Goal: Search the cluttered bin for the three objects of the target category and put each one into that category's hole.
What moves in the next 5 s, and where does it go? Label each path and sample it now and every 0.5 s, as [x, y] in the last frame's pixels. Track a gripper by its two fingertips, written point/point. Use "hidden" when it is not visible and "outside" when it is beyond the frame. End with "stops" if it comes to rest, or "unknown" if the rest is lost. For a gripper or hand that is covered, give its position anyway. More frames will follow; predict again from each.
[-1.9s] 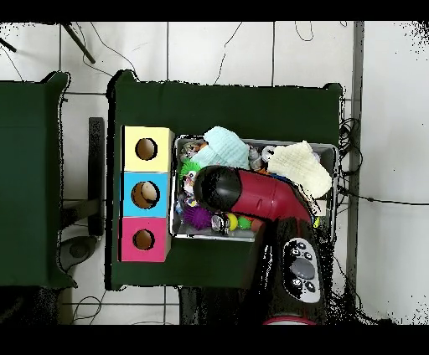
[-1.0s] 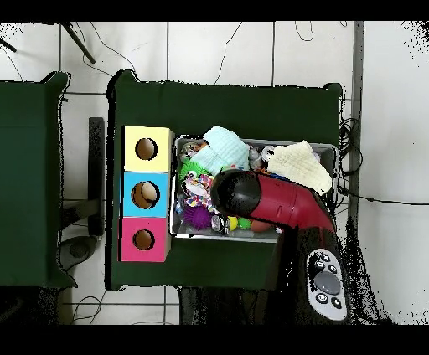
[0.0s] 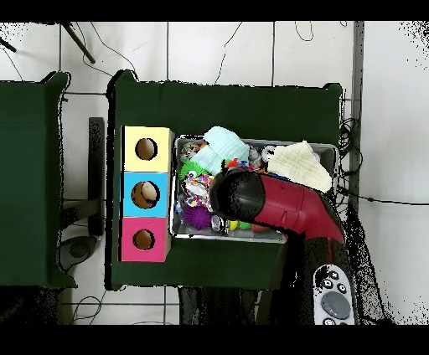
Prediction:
multicolored spiky rubber toy: [237, 167] [237, 166] [236, 167] [233, 168] [228, 169] [223, 170] [217, 171] [212, 174] [206, 175] [199, 176] [192, 176]
gripper: [248, 175]/[248, 175] [248, 174]/[248, 174] [248, 175]/[248, 175] [244, 176]/[244, 176] [238, 176]/[238, 176] [234, 176]/[234, 176] [227, 176]/[227, 176] [220, 178]/[220, 178] [215, 180]/[215, 180] [208, 180]/[208, 180] [202, 180]/[202, 180]

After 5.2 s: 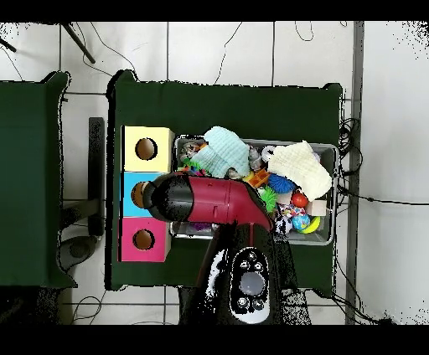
multicolored spiky rubber toy: [190, 176] [188, 177] [186, 177] [181, 179] [175, 179] [174, 179] [179, 179] [186, 179] hidden hidden [204, 177]
gripper: [199, 180]/[199, 180] [198, 181]/[198, 181] [197, 182]/[197, 182] [192, 183]/[192, 183] [186, 184]/[186, 184] [185, 184]/[185, 184] [189, 183]/[189, 183] [203, 181]/[203, 181] [212, 181]/[212, 181] stops

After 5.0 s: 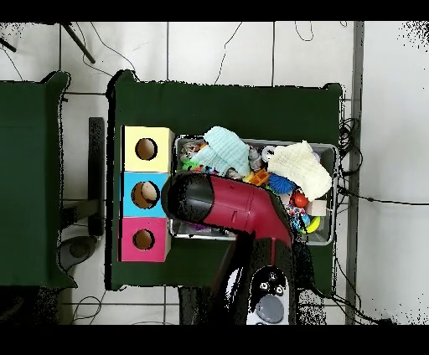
multicolored spiky rubber toy: [204, 177] [206, 183] hidden hidden hidden hidden hidden [250, 192] [249, 193] [253, 194] [259, 194]
gripper: [212, 181]/[212, 181] [213, 191]/[213, 191] [221, 197]/[221, 197] [230, 200]/[230, 200] [234, 201]/[234, 201] [239, 199]/[239, 199] [248, 198]/[248, 198] [258, 200]/[258, 200] [258, 200]/[258, 200] [261, 201]/[261, 201] [267, 201]/[267, 201]

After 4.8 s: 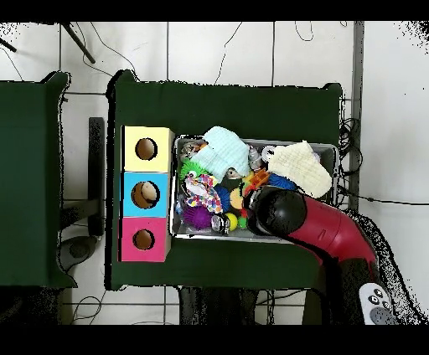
multicolored spiky rubber toy: [257, 194] [262, 194] [268, 195] [276, 195] [285, 196] [290, 199] [292, 200] [295, 202] [296, 204] [296, 204] hidden
gripper: [265, 201]/[265, 201] [269, 201]/[269, 201] [274, 203]/[274, 203] [283, 201]/[283, 201] [294, 201]/[294, 201] [298, 204]/[298, 204] [300, 205]/[300, 205] [295, 204]/[309, 207] [295, 203]/[309, 207] [293, 201]/[307, 204] [286, 198]/[300, 201]

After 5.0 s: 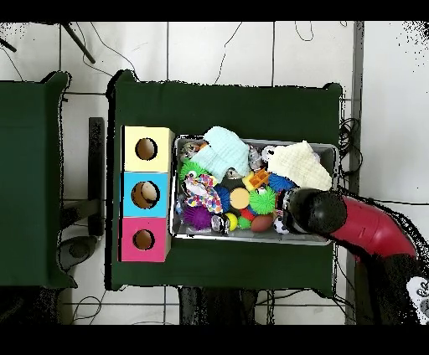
gripper: [286, 198]/[300, 201] [271, 191]/[285, 193] [260, 191]/[274, 192] [246, 197]/[260, 197] [235, 205]/[248, 205] [232, 211]/[245, 211] [232, 214]/[245, 214] [229, 214]/[243, 214] [222, 216]/[235, 216] [219, 219]/[232, 219] [215, 221]/[228, 220]

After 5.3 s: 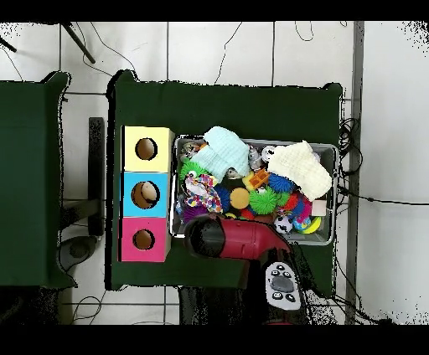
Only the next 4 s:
gripper: [216, 221]/[229, 221] [219, 219]/[232, 220] [225, 219]/[238, 219] [224, 218]/[237, 218] [223, 213]/[236, 214] [224, 209]/[237, 210] [225, 203]/[239, 204] stops

